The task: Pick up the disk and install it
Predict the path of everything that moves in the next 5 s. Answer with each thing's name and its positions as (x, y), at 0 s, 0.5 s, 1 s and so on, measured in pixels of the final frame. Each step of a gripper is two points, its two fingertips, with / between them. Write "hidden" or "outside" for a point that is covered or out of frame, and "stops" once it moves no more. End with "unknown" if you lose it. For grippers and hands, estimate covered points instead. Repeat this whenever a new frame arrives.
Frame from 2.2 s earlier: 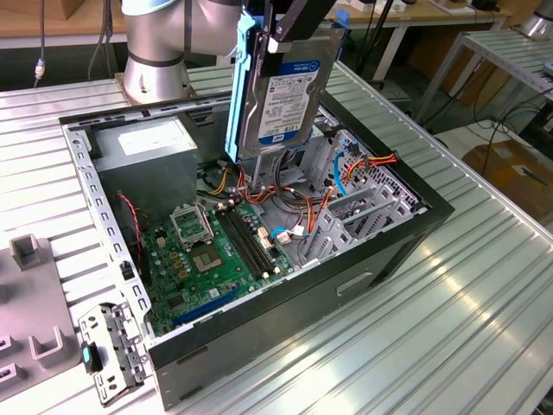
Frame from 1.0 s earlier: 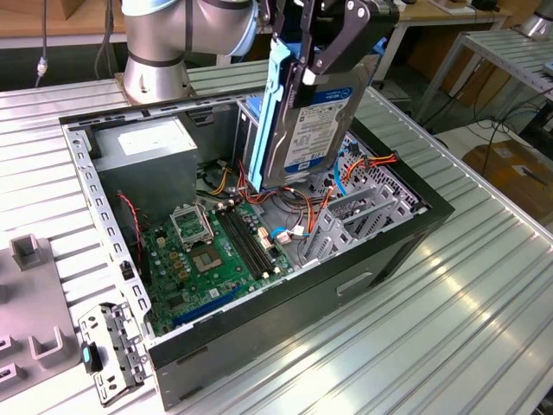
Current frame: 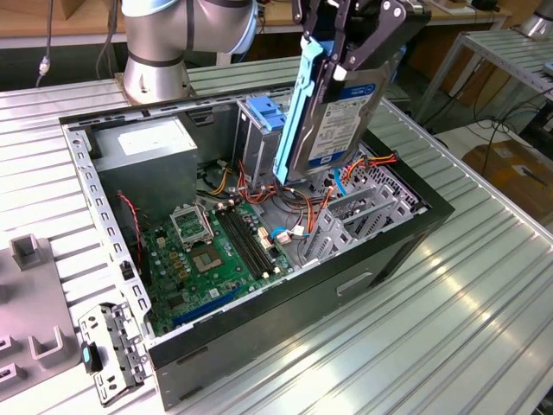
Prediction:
hard disk in blue caddy: (334, 114) (339, 113) (343, 111) (347, 110) (352, 108) (355, 115) (359, 121) (364, 130) (370, 138) (376, 147) (375, 150)
gripper: (313, 83)/(330, 99) (326, 81)/(343, 96) (334, 79)/(351, 94) (334, 79)/(351, 94) (334, 79)/(351, 94) (334, 79)/(351, 94) (339, 92)/(356, 108) (348, 102)/(365, 117) (360, 108)/(376, 123) (369, 117)/(385, 131) (369, 122)/(385, 136)

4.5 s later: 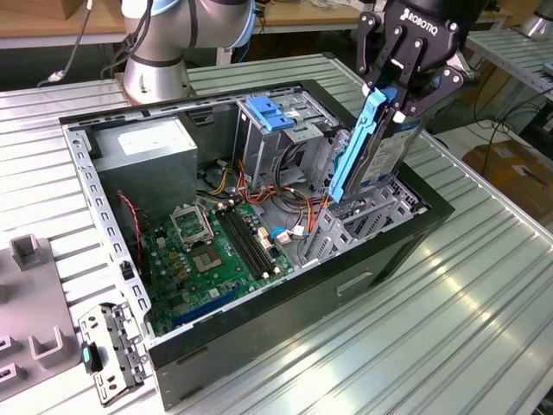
hard disk in blue caddy: (376, 147) (375, 150) (374, 154) (374, 159) (373, 164) (372, 167) (372, 167) (372, 167) (371, 169) (370, 171) (369, 174)
gripper: (369, 117)/(385, 131) (369, 122)/(385, 136) (369, 127)/(384, 141) (368, 134)/(383, 148) (367, 137)/(383, 152) (366, 141)/(381, 155) (365, 141)/(380, 156) (365, 142)/(380, 156) (365, 142)/(380, 157) (363, 146)/(378, 160) (361, 150)/(376, 164)

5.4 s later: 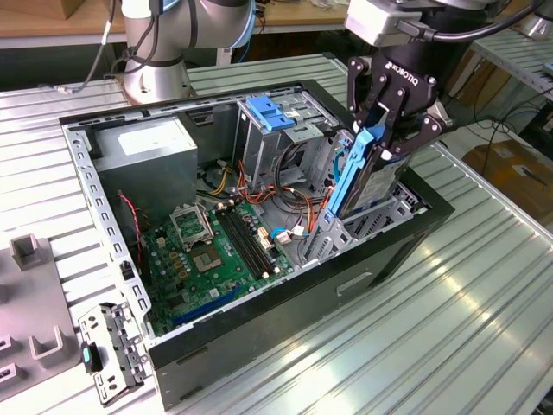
hard disk in blue caddy: (369, 176) (368, 176) (368, 176) (358, 198) (344, 227) stops
gripper: (360, 152)/(374, 167) (360, 154)/(374, 168) (359, 154)/(374, 168) (359, 153)/(375, 169) (358, 155)/(373, 171) (362, 169)/(363, 169) (358, 177)/(358, 177) (358, 177)/(358, 178) (358, 178)/(358, 178) (358, 177)/(358, 178) (365, 174)/(365, 174)

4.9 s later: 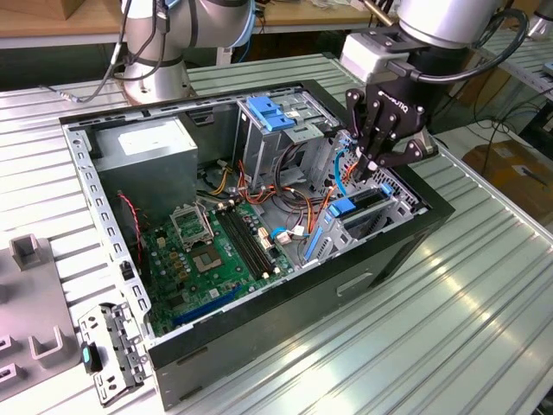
gripper: (363, 175)/(364, 175) (370, 172)/(371, 172) (373, 170)/(373, 171) (375, 166)/(376, 166) (376, 165)/(377, 166) (377, 165)/(378, 165) (379, 163)/(379, 163) (380, 159)/(380, 159) (382, 154)/(382, 154) (384, 152)/(384, 153) (389, 148)/(389, 148)

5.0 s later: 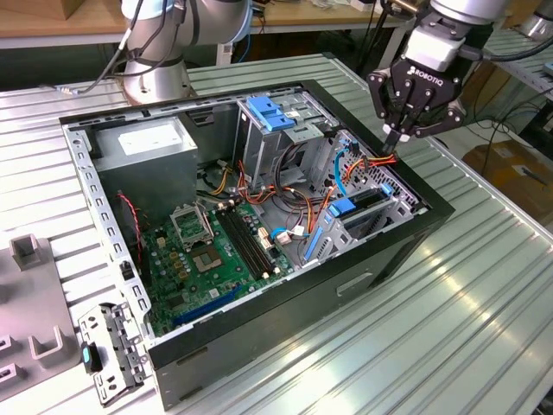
gripper: (389, 148)/(389, 148) (392, 142)/(392, 142) (392, 139)/(393, 139) stops

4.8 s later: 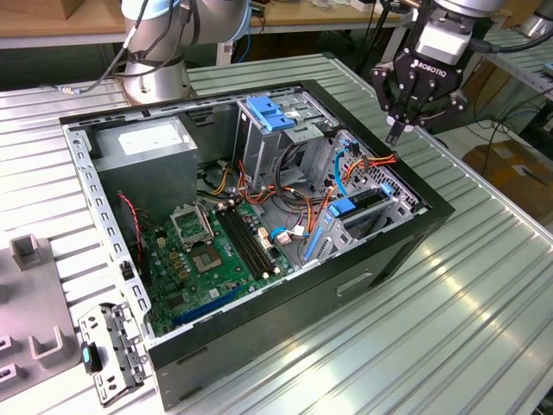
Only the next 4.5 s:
gripper: (393, 138)/(393, 138) (396, 137)/(396, 137) (398, 136)/(399, 136) (398, 136)/(398, 136) (398, 138)/(400, 138) (395, 139)/(404, 140) (398, 144)/(407, 145) stops

